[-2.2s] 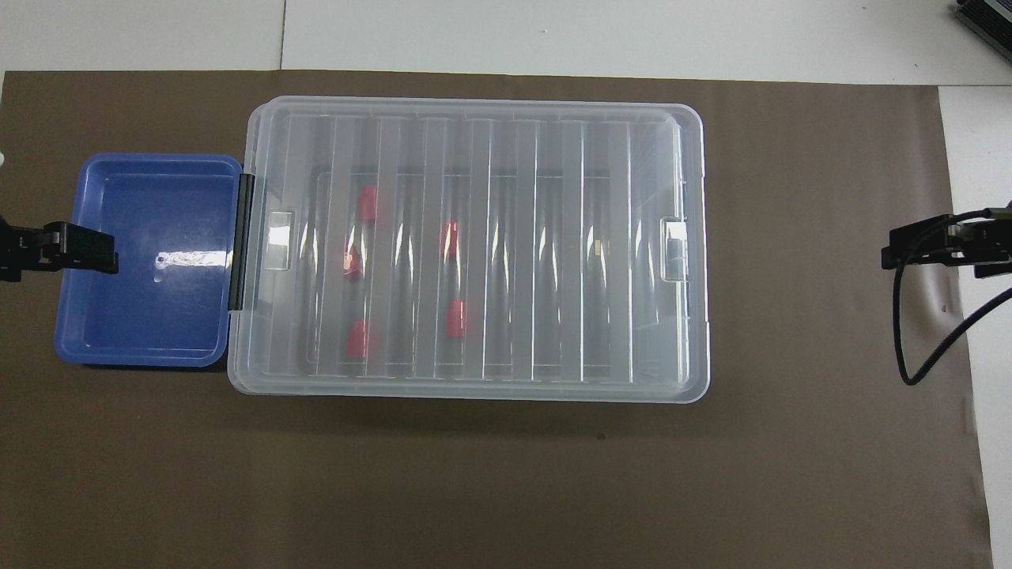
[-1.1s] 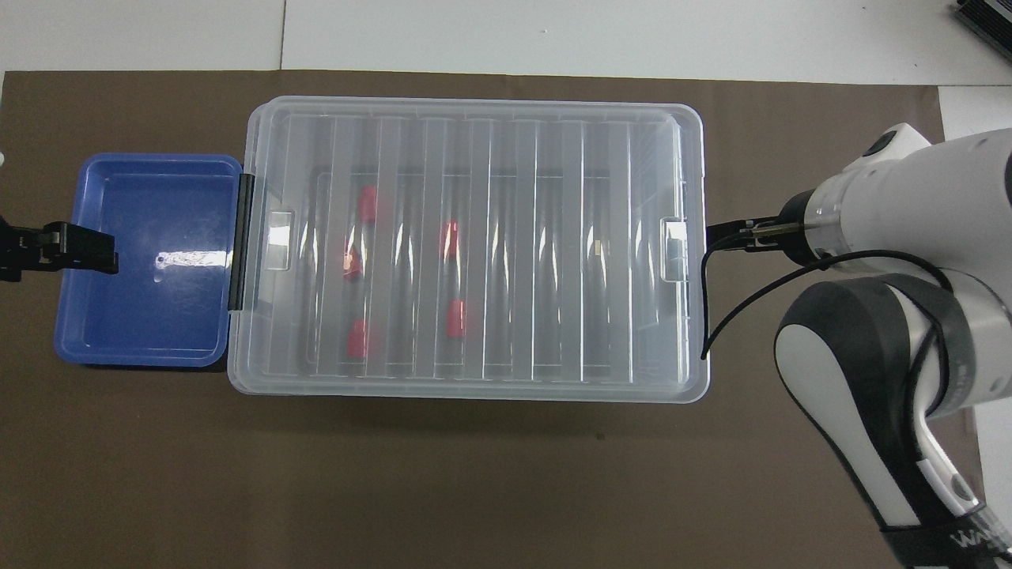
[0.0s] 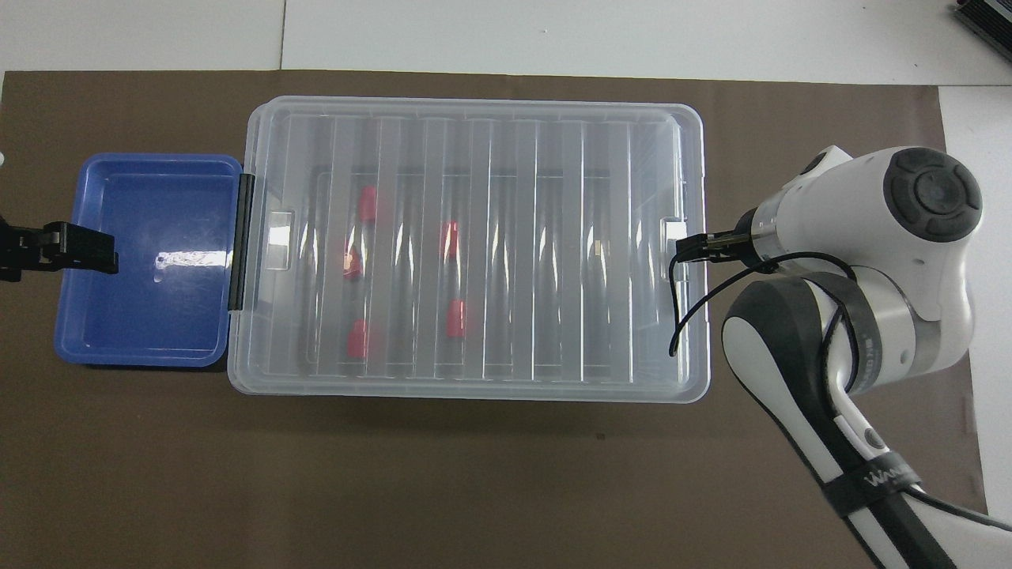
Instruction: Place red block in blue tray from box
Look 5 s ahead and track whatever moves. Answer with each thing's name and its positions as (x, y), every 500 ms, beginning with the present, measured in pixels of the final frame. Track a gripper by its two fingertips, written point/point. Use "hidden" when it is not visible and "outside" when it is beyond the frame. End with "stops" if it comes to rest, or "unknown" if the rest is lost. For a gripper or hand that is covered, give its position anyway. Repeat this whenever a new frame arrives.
clear plastic box lid: (473, 247) (494, 245) (526, 247) (550, 247) (571, 247) (591, 248) (604, 249) (611, 250) stops
robot's left gripper: (106, 261)/(14, 270) (106, 261)/(14, 270) (106, 261)/(14, 270) (135, 229)/(49, 253) (136, 227)/(52, 252) (167, 206)/(89, 240) (284, 199)/(217, 232) (333, 207)/(269, 232) (346, 219)/(286, 241) (350, 220)/(291, 241) (363, 231)/(306, 250)
robot's right gripper: (753, 248)/(690, 253) (770, 243)/(705, 250) (805, 246)/(738, 250) (826, 249)/(759, 250) (847, 255)/(779, 254) (870, 260)/(801, 258) (883, 264)/(813, 260) (893, 269)/(822, 264) (903, 270)/(830, 265) stops

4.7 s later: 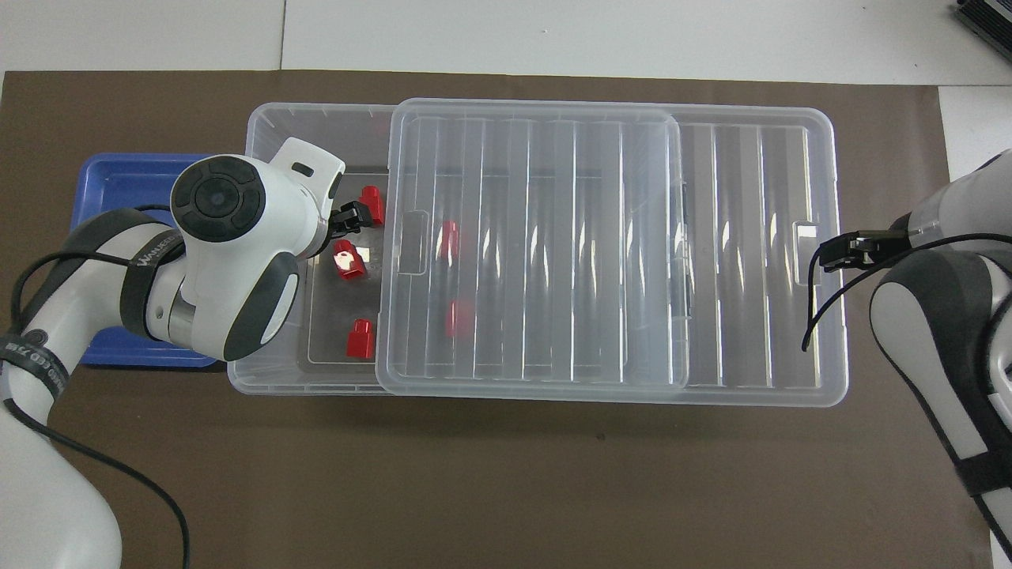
red block: (349, 261) (349, 261) (349, 261) (349, 261) (349, 261) (349, 261) (347, 259) (339, 255) (320, 251) (265, 240) (105, 230)
robot's left gripper: (351, 223)/(293, 244) (370, 245)/(315, 262) (371, 252)/(316, 270) (371, 256)/(318, 272) (368, 255)/(322, 270) (369, 257)/(328, 270) (358, 260)/(338, 266) (349, 248)/(328, 256) (333, 246)/(311, 255) (295, 233)/(271, 244) (116, 222)/(85, 228)
robot's right gripper: (903, 268)/(831, 263) (901, 265)/(829, 259) (939, 274)/(860, 264) (991, 285)/(904, 271) (992, 285)/(905, 271) (992, 285)/(904, 271) (992, 285)/(904, 271) (992, 285)/(905, 271) (991, 286)/(904, 272) (967, 279)/(911, 272) (924, 263)/(924, 263)

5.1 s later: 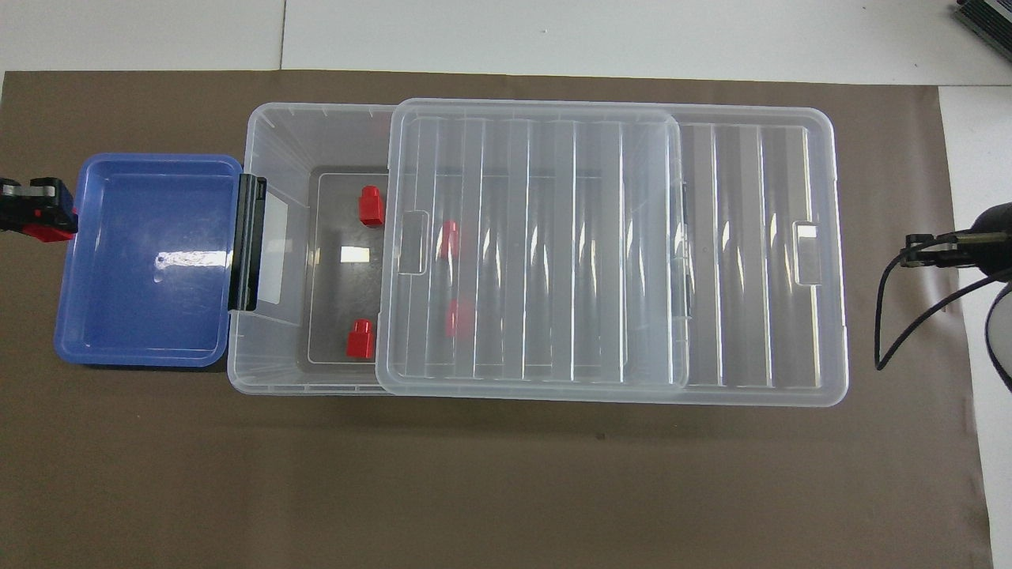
clear plastic box lid: (612, 250) (612, 250) (611, 250) (590, 248) (553, 248) (519, 247) (507, 247) (498, 247) (488, 247) (480, 247) (476, 247)
red block: (44, 228) (91, 236) (117, 248) (151, 248) (159, 253) stops
robot's left gripper: (68, 223)/(37, 226) (99, 243)/(73, 244) (129, 258)/(106, 258) (164, 255)/(142, 254) (168, 259)/(147, 259) (171, 257)/(136, 256) (81, 236)/(33, 238) (68, 245)/outside (96, 256)/(9, 257) stops
robot's right gripper: (908, 257)/(907, 257) (863, 237)/(862, 237) (846, 237)/(846, 237) (814, 236)/(814, 236) (780, 235)/(780, 235) (747, 234)/(747, 234) (735, 236)/(735, 236) (724, 238)/(724, 238) (718, 238)/(718, 238) (711, 239)/(710, 239) (709, 239)/(709, 239)

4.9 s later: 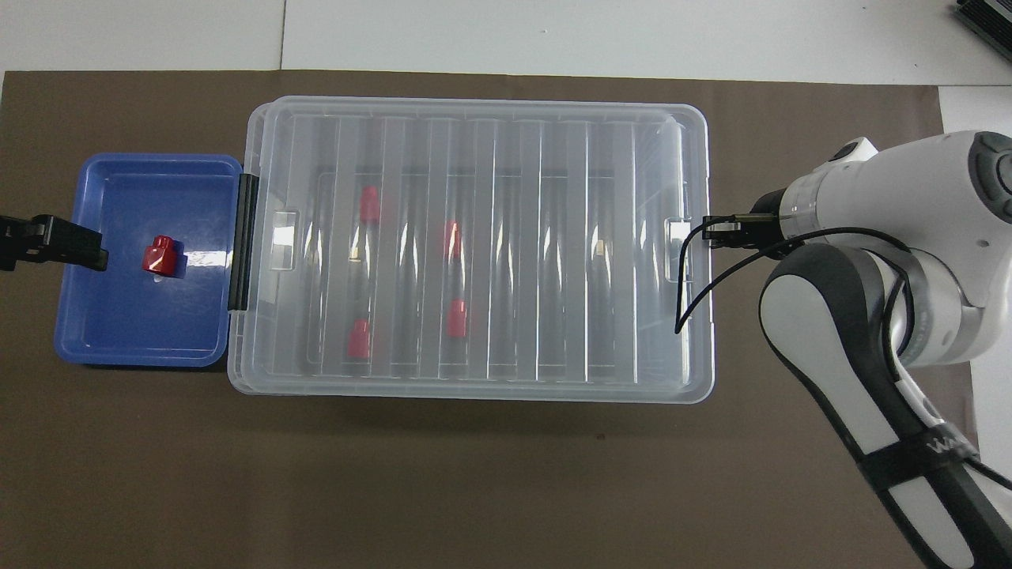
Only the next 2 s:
robot's right gripper: (710, 239)/(709, 239) (723, 238)/(722, 238) (809, 240)/(794, 240) (947, 270)/(866, 267) (965, 284)/(880, 277)

